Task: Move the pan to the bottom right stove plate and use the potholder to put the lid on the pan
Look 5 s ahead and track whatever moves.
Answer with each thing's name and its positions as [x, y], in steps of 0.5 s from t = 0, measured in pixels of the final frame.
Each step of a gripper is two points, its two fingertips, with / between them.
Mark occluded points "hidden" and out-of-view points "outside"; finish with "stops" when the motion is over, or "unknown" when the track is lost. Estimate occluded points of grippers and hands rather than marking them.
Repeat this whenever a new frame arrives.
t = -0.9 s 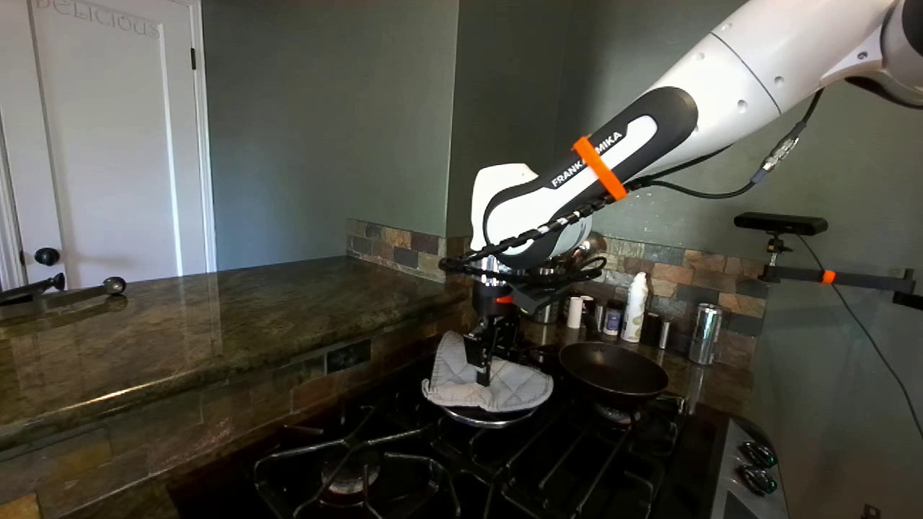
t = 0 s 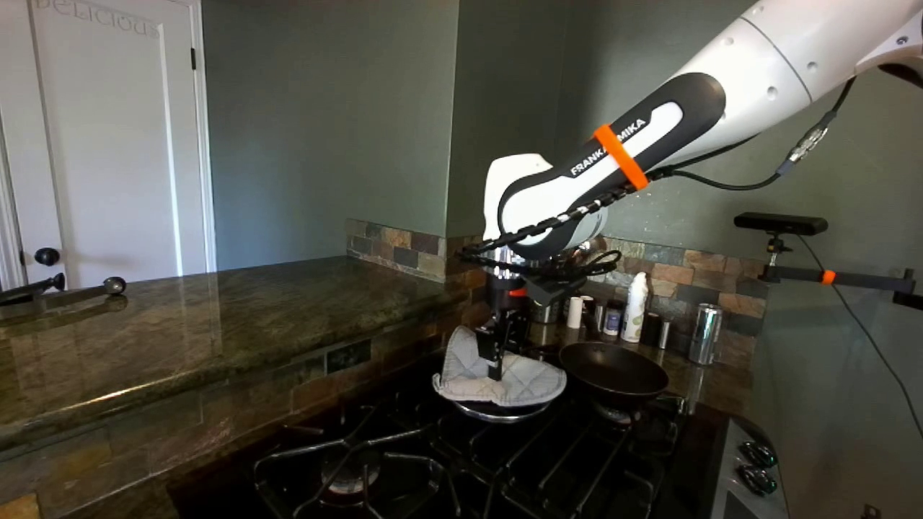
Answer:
gray quilted potholder: [496, 373] [510, 368] [524, 363] [545, 358] [566, 353] [585, 347] [596, 341] [604, 339] [609, 340] [613, 343] [617, 347]
metal-rimmed pan lid: [502, 395] [515, 390] [529, 384] [549, 379] [571, 374] [590, 367] [599, 361] [607, 360] [612, 360] stops
gripper: [512, 366]/[497, 378] [523, 360]/[508, 371] [539, 355]/[524, 366] [554, 353]/[539, 362] [576, 349]/[559, 357] [602, 346]/[583, 352] [614, 342]/[594, 345] [623, 341]/[600, 343] [630, 341]/[606, 342] [635, 346]/[610, 346] [636, 347]/[611, 347]

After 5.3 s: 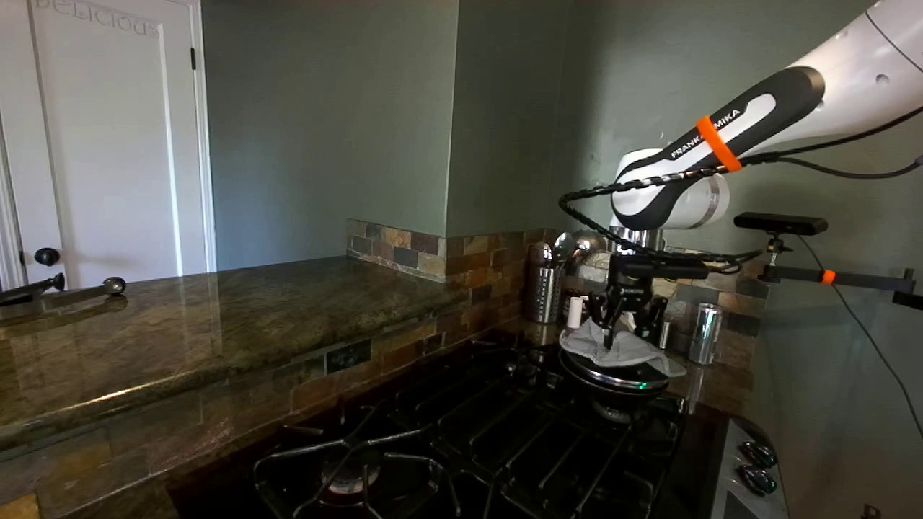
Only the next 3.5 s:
gripper: [636, 348]/[611, 348] [634, 350]/[608, 350] [634, 354]/[608, 354] [633, 355]/[607, 355] [636, 351]/[601, 351] [638, 342]/[594, 341] [639, 325]/[596, 324] [664, 289]/[619, 289]

